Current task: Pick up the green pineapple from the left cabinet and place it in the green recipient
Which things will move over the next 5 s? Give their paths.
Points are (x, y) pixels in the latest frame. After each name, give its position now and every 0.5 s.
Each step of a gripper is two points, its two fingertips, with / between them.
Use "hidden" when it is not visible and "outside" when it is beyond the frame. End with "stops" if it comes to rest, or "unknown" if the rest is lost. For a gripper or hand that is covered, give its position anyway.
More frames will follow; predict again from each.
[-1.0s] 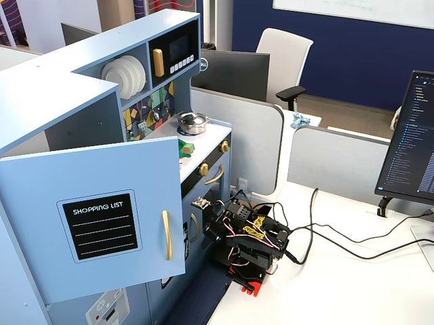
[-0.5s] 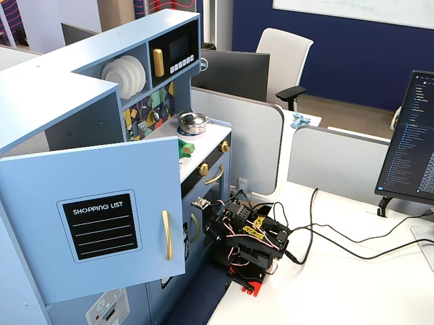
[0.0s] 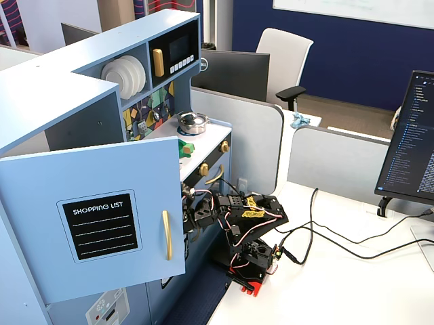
green toy pineapple: hidden hidden hidden hidden hidden hidden hidden hidden hidden (153, 139) (140, 127)
black robot gripper: (159, 227)/(157, 232) (147, 219)/(146, 225) (132, 213)/(132, 226) (117, 215)/(117, 231) (109, 221)/(111, 236) (100, 226)/(102, 239) (98, 227)/(98, 234) (125, 201)/(125, 208) (159, 165)/(156, 172) (150, 138)/(146, 144) (135, 126)/(129, 133)

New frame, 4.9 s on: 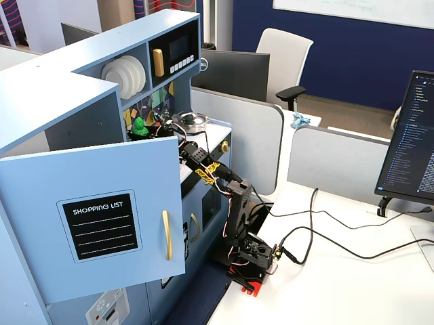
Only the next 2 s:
black robot gripper: (134, 127)/(129, 134) (142, 121)/(129, 131) (152, 132)/(142, 141) (175, 187)/(171, 192) (194, 232)/(191, 236)

